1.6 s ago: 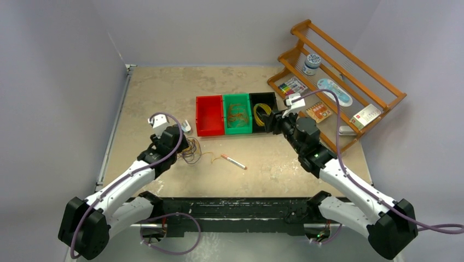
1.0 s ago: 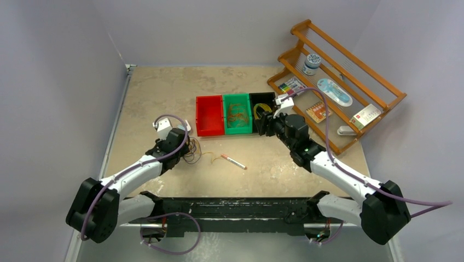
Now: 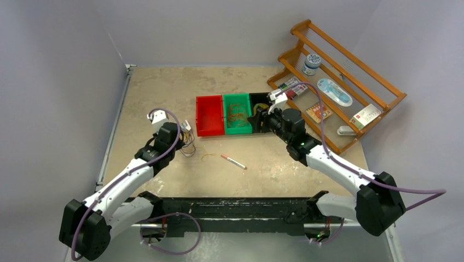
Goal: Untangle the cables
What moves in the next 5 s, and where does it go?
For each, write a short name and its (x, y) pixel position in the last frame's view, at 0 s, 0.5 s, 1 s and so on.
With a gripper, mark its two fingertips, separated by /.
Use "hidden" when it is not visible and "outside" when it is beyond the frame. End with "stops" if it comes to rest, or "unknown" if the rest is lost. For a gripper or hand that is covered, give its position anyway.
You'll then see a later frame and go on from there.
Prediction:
yellow cable: (191, 143) (191, 142) (190, 141) (190, 141) (190, 141) (191, 140) (194, 136) (204, 127) (210, 123) (218, 120) (230, 115)
dark purple cable: (187, 144) (186, 144) (186, 144) (186, 144) (185, 144) (185, 143) (186, 144) (195, 138) (190, 146) stops
orange cable: (186, 140) (185, 139) (184, 138) (184, 138) (184, 138) (184, 138) (185, 140) (193, 133) (192, 139) (193, 141) (195, 141)
robot's left gripper: (176, 138)/(176, 138) (176, 140)/(177, 140) (174, 138)/(175, 138) (174, 138)/(175, 138) (174, 138)/(175, 138) (173, 137)/(174, 137) (174, 142)/(175, 142) (185, 134)/(186, 134) (173, 147)/(182, 143) (172, 150)/(183, 145) (175, 150)/(186, 145)
robot's right gripper: (248, 118)/(258, 113) (226, 129)/(234, 123) (208, 149)/(214, 143) (200, 150)/(206, 147) (198, 152)/(203, 150) (205, 150)/(205, 150) (220, 129)/(220, 129) (242, 112)/(242, 112) (260, 97)/(260, 97) (274, 87)/(274, 87) (279, 82)/(279, 82)

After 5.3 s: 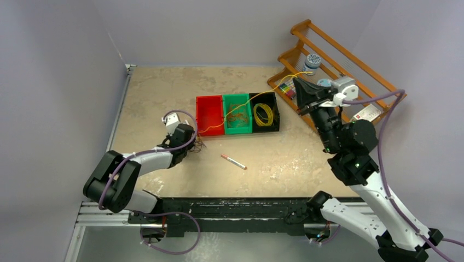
yellow cable: (243, 109) (267, 111) (292, 112) (306, 115) (313, 116) (286, 108) (264, 107) (253, 129) (247, 147) stops
orange cable: (196, 139) (201, 138) (203, 136) (203, 136) (202, 139) (202, 143) stops
robot's left gripper: (184, 141)/(188, 140) (185, 140)/(186, 140) (183, 140)/(184, 140) (181, 140)/(182, 140) (169, 143)/(170, 142) (161, 138)/(170, 131) (179, 125)/(191, 121) (190, 130)/(202, 127) (187, 129)/(199, 126) stops
robot's right gripper: (296, 76)/(296, 76) (349, 69)/(349, 69) (395, 75)/(395, 75) (444, 82)/(444, 82) outside (378, 57)/(378, 57) (305, 50)/(305, 50) (312, 92)/(312, 92) (309, 100)/(323, 100) (233, 138)/(242, 129) (212, 160)/(218, 147)

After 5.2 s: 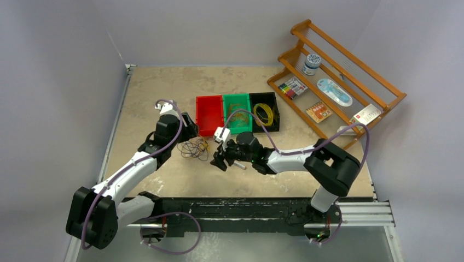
yellow cable: (246, 148) (246, 148) (247, 147) (244, 143) (244, 143) (242, 141) (236, 130) (242, 122) (254, 123) (266, 136) (273, 154)
orange cable: (202, 146) (203, 145) (207, 144) (207, 141) (207, 143) (206, 144) (202, 145) (198, 146) (190, 148) stops
robot's left gripper: (185, 130)/(197, 127) (184, 129)/(195, 126) (187, 132)/(201, 129) (194, 136)/(205, 134) (199, 136)/(209, 134) (203, 138)/(211, 136) (203, 142)/(209, 140) (200, 141)/(204, 140) (183, 141)/(194, 136) (176, 130)/(190, 124) (177, 128)/(192, 122)
robot's right gripper: (210, 162)/(216, 149) (214, 151)/(215, 150) (216, 145)/(216, 145) (213, 133)/(213, 133) (213, 137)/(213, 137) (213, 136)/(213, 136) (217, 113)/(217, 113) (243, 90)/(243, 90) (255, 102)/(255, 102) (271, 116)/(271, 116) (263, 131)/(263, 131)

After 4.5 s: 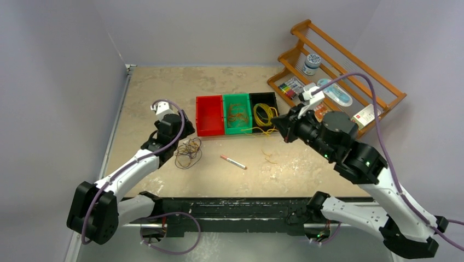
yellow cable: (268, 138) (274, 155) (275, 171) (269, 177) (269, 177) (269, 177) (269, 177) (270, 172) (271, 164) (270, 157) (265, 153)
robot's left gripper: (176, 129)/(190, 123) (177, 128)/(192, 122) (180, 126)/(194, 121) (180, 127)/(194, 122) (181, 128)/(194, 123) (181, 128)/(195, 123) (182, 128)/(196, 123) (183, 128)/(197, 124) (185, 127)/(198, 122) (188, 124)/(201, 121) (202, 119)/(214, 118)
robot's right gripper: (272, 117)/(272, 117) (261, 134)/(261, 134) (263, 151)/(265, 150) (254, 154)/(266, 151) (243, 166)/(259, 160) (242, 175)/(259, 168) (246, 174)/(259, 169) (252, 170)/(252, 170) (256, 151)/(256, 151) (264, 126)/(264, 126) (256, 128)/(256, 128)

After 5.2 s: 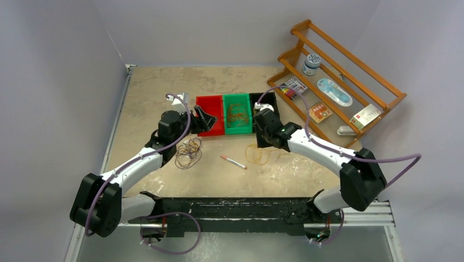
yellow cable: (263, 153) (261, 153) (260, 153) (260, 152) (260, 147) (263, 124) (261, 105) (261, 102) (266, 105) (269, 105) (265, 109)
robot's right gripper: (258, 142)/(261, 141) (254, 149)/(268, 146) (256, 147)/(271, 144) (256, 148)/(266, 145) (263, 145)/(263, 145) (270, 116)/(270, 116) (268, 94)/(268, 94) (268, 86)/(268, 86) (274, 95)/(274, 95) (280, 99)/(280, 99) (271, 102)/(271, 102)

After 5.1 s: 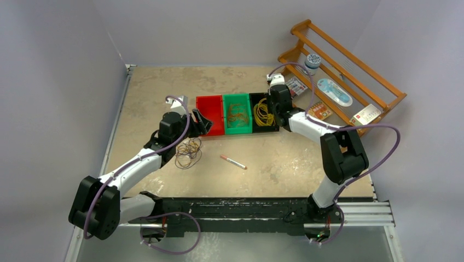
dark purple cable: (188, 153) (188, 153) (188, 153) (188, 153) (188, 153) (188, 154) (190, 156) (192, 157) (206, 162) stops
orange cable: (189, 150) (189, 150) (189, 150) (189, 150) (189, 150) (190, 150) (194, 151) (198, 152) (214, 158) stops
robot's left gripper: (201, 124)/(212, 122) (200, 125)/(210, 123) (195, 127)/(206, 125) (179, 127)/(194, 123) (170, 132)/(187, 127) (178, 138)/(191, 135) (183, 141)/(191, 139) (192, 147)/(193, 147) (213, 153)/(214, 154) (203, 155)/(208, 155) (201, 158)/(206, 158)
robot's right gripper: (273, 103)/(273, 103) (271, 105)/(271, 105) (267, 111)/(267, 111) (265, 110)/(267, 109) (265, 95)/(273, 93) (252, 104)/(259, 100) (251, 104)/(258, 101) (251, 104)/(258, 101) (252, 104)/(260, 100) (238, 118)/(246, 112) (213, 140)/(219, 133)

